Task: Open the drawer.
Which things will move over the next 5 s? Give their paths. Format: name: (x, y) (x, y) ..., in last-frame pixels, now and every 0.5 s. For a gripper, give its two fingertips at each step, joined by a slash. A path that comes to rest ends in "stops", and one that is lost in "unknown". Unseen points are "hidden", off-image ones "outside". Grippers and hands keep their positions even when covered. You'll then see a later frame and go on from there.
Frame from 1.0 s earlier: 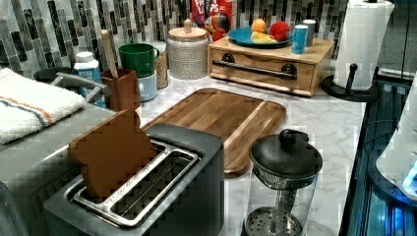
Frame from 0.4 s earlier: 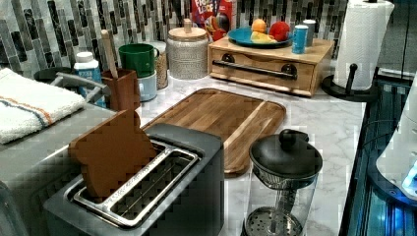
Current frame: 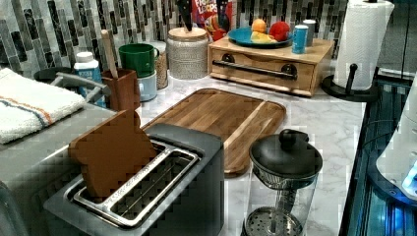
black robot gripper: (190, 32)/(202, 19) (205, 35)/(219, 23) (216, 37)/(231, 27) (227, 44)/(240, 33) (238, 51)/(249, 40) (243, 60)/(254, 48) (244, 70)/(257, 57) (246, 79)/(260, 65) (247, 87)/(263, 74) (240, 86)/(258, 74) (231, 89)/(251, 77)

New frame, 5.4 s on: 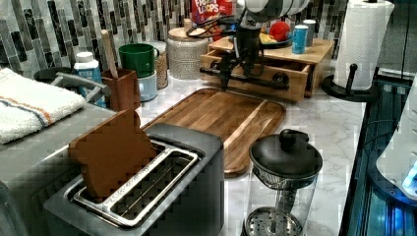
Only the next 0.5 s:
wooden drawer with black handle: (261, 70) (247, 82)
black robot gripper: (223, 91)/(246, 80) (206, 108)/(227, 94)

